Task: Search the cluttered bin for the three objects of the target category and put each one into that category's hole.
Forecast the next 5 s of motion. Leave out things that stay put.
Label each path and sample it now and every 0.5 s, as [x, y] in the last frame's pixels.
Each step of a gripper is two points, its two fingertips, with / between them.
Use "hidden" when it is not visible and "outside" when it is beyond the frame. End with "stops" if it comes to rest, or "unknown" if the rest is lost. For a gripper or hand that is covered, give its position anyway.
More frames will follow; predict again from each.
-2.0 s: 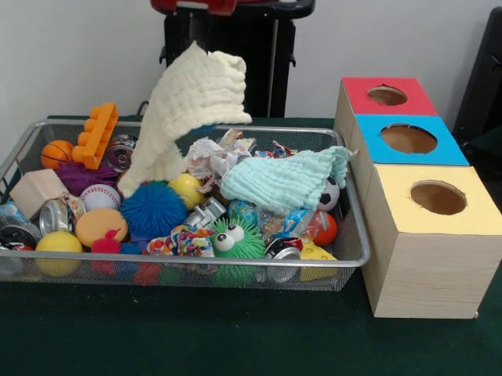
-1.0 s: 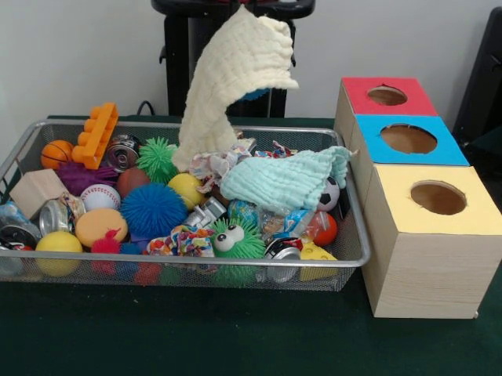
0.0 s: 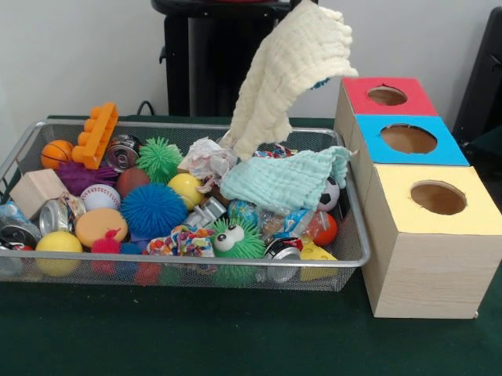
cream cloth: [290, 69] [292, 84] [275, 172] stops
gripper: [296, 21]/[296, 21] [300, 17]/[300, 17] [307, 15]/[275, 12] [304, 13]/[271, 10] [239, 18]/[206, 14] [143, 30]/[114, 25] [105, 40]/[79, 36] [115, 51]/[88, 47] [129, 80]/[102, 78] [136, 89]/[111, 88] [142, 95]/[118, 95]

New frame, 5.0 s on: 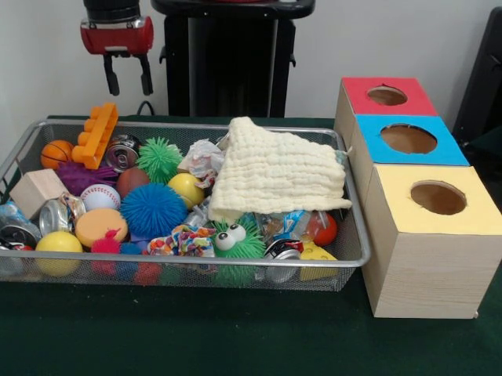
gripper: [141, 94]/[117, 95] [150, 98]/[126, 100] [150, 100]/[126, 103] [156, 100]/[132, 103] [158, 100]/[132, 103] [140, 101]/[113, 103] [108, 111]/[79, 112] [77, 123]/[47, 122] [78, 134]/[47, 134] [98, 155]/[68, 155] [107, 162]/[78, 163]

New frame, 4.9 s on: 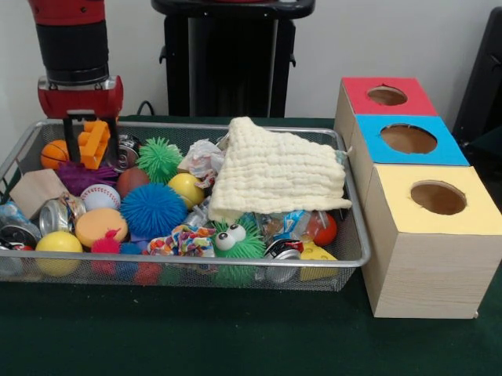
gripper: [106, 161]/[77, 162] [102, 164]/[74, 165] [97, 164]/[70, 165] [101, 166]/[74, 167] [117, 175]/[91, 177] [121, 180]/[95, 182] [113, 179]/[87, 181] [106, 179]/[81, 181] [108, 180]/[83, 183] [106, 173]/[80, 176] [78, 152]/[51, 153]

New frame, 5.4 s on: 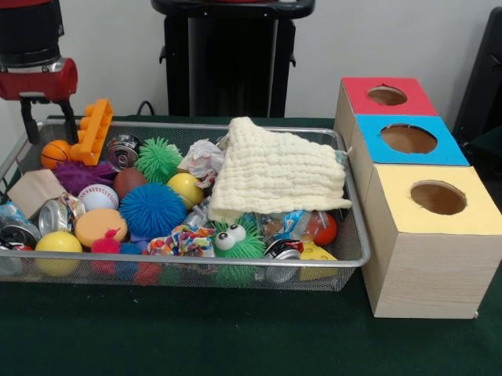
gripper: [64, 145]/[36, 145] [69, 146]/[41, 147] [89, 156]/[61, 158] [112, 167]/[85, 170] [113, 170]/[88, 173] [103, 167]/[78, 171] [94, 164]/[68, 167] [106, 170]/[79, 173] [117, 180]/[90, 183] [110, 186]/[84, 188] [105, 199]/[78, 201]

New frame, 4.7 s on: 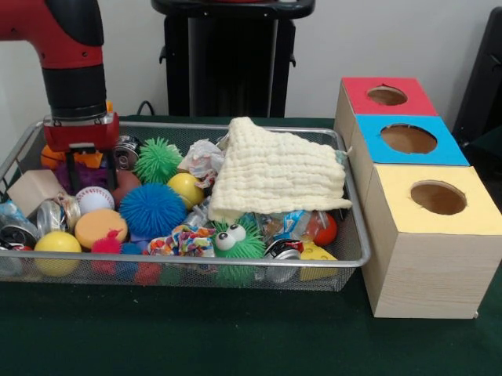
orange toy brick: [91, 136] [93, 141] [91, 141] [90, 141] [93, 140] [94, 136] [94, 127] stops
gripper: [105, 191]/[78, 193] [114, 204]/[88, 207] [114, 212]/[88, 214] [95, 213]/[93, 213] [116, 209]/[90, 210] [113, 202]/[87, 203] [124, 152]/[98, 151] [128, 119]/[102, 118] [128, 116]/[101, 115] [148, 120]/[122, 120] [177, 134]/[151, 135]

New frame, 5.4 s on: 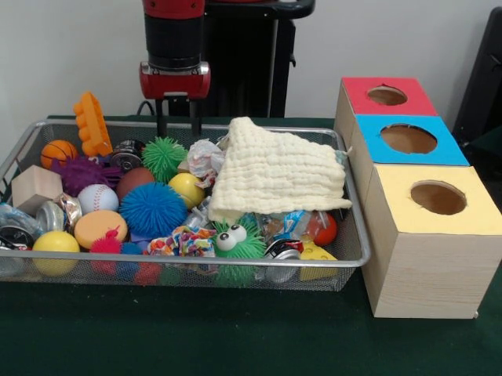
gripper: [189, 136]/[164, 137] [189, 130]/[165, 131] [194, 126]/[170, 127] [198, 123]/[174, 124] [198, 122]/[175, 123] [201, 124]/[178, 125] stops

